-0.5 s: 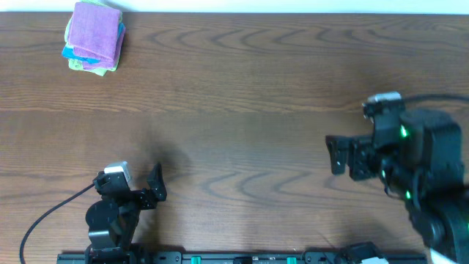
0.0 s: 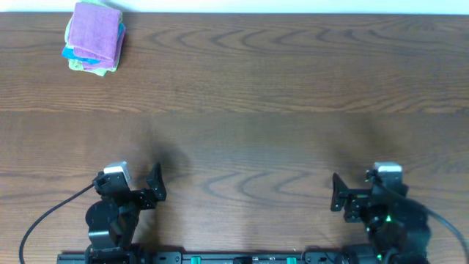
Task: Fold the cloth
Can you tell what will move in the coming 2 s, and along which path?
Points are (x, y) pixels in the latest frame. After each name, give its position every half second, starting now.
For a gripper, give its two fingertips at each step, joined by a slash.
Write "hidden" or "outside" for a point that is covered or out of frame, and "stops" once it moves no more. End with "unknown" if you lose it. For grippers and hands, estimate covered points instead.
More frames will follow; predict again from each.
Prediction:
robot's right gripper: (336, 175)/(378, 175) (326, 183)/(364, 183) (324, 186)/(361, 186) stops

